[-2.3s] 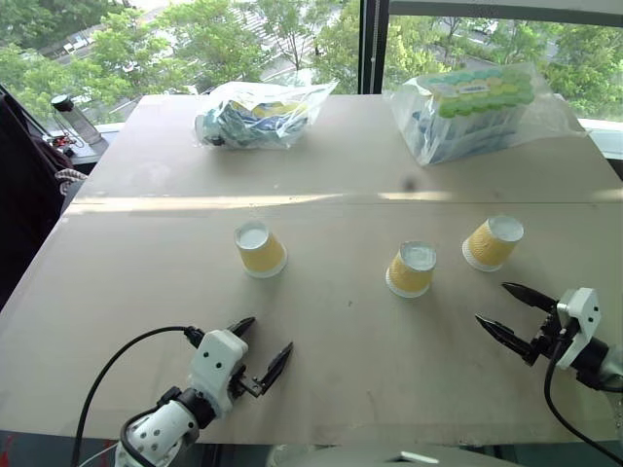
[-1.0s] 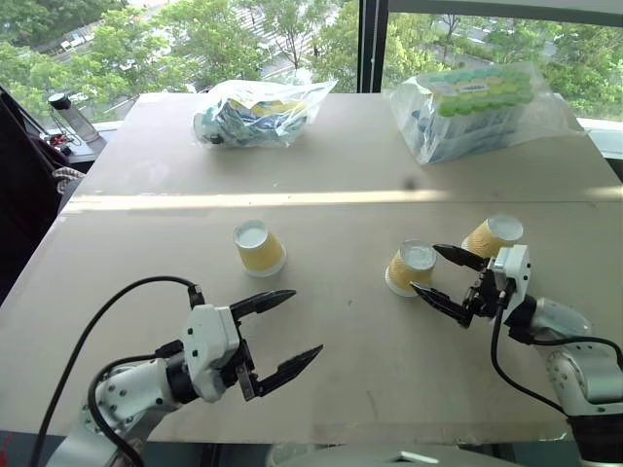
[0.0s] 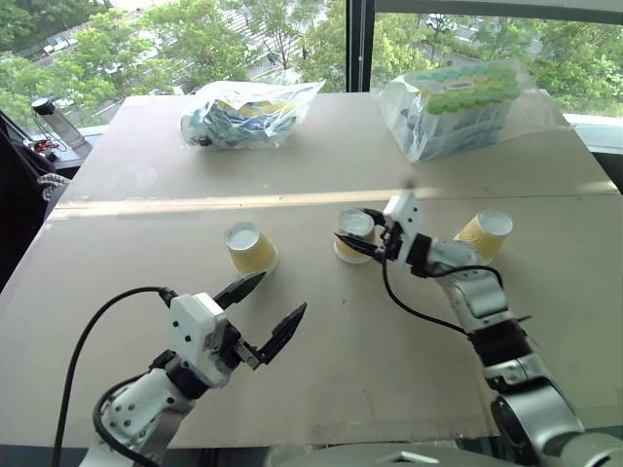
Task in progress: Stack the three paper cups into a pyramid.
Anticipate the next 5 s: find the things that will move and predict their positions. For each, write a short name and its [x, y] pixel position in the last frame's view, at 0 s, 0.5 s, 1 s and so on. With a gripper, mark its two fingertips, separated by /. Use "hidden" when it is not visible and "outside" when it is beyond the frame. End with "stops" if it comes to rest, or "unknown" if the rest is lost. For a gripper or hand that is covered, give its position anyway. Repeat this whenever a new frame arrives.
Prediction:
yellow paper cup: [354, 236] [342, 223] stops
yellow paper cup: [483, 237] [482, 237] [482, 238] [483, 237] [484, 237] [433, 221] [390, 219] [383, 220] [380, 219] [380, 219] [381, 226]
left gripper: [266, 271]/[307, 303] [292, 264]/[331, 300] [326, 256]/[359, 301] [353, 253]/[376, 308] [348, 246]/[371, 299] [305, 249]/[338, 281] [282, 249]/[323, 274] [279, 248]/[321, 273] [283, 252]/[324, 280] stops
right gripper: [358, 208]/[334, 233] [384, 200]/[358, 231] [449, 195]/[414, 229] [510, 205]/[465, 224] [505, 210]/[469, 221] [450, 196]/[419, 209] [400, 193]/[374, 210] [393, 199]/[365, 223] [391, 203]/[363, 227] [391, 198]/[366, 214] [391, 204]/[367, 222]

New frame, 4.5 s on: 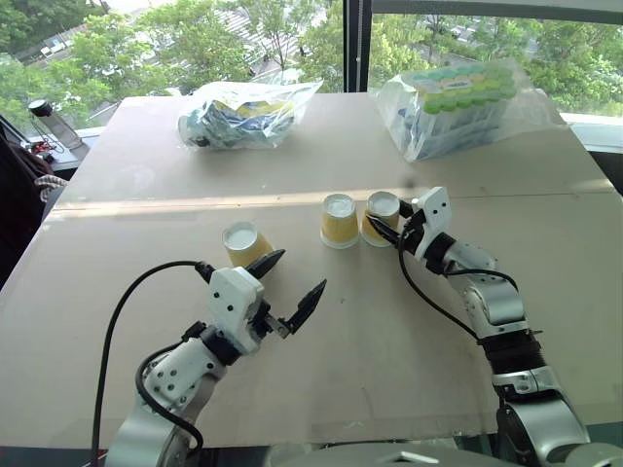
yellow paper cup: [380, 219] [381, 226] [381, 226] [388, 226] [390, 227] [390, 227] [390, 227] [387, 226] stops
yellow paper cup: [249, 250] [249, 250] [249, 250] [258, 247] [260, 246] [261, 244] [291, 201] [353, 172] [372, 179] [365, 184] [362, 184]
left gripper: [285, 249]/[326, 279] [285, 249]/[326, 279] [284, 275]/[324, 305] [238, 251]/[284, 267] [233, 232]/[280, 242] [239, 225]/[277, 233] [273, 177]/[305, 190] [342, 141]/[370, 164] [364, 146]/[390, 173] [361, 148]/[387, 180] [342, 151]/[371, 187]
right gripper: [391, 198]/[366, 214] [391, 204]/[367, 222] [411, 238]/[385, 264] [419, 255]/[402, 299] [421, 255]/[406, 303] [423, 252]/[407, 300] [445, 241]/[422, 285] [469, 234]/[439, 274] [477, 232]/[443, 270] [478, 227]/[444, 266] [478, 236]/[446, 273]

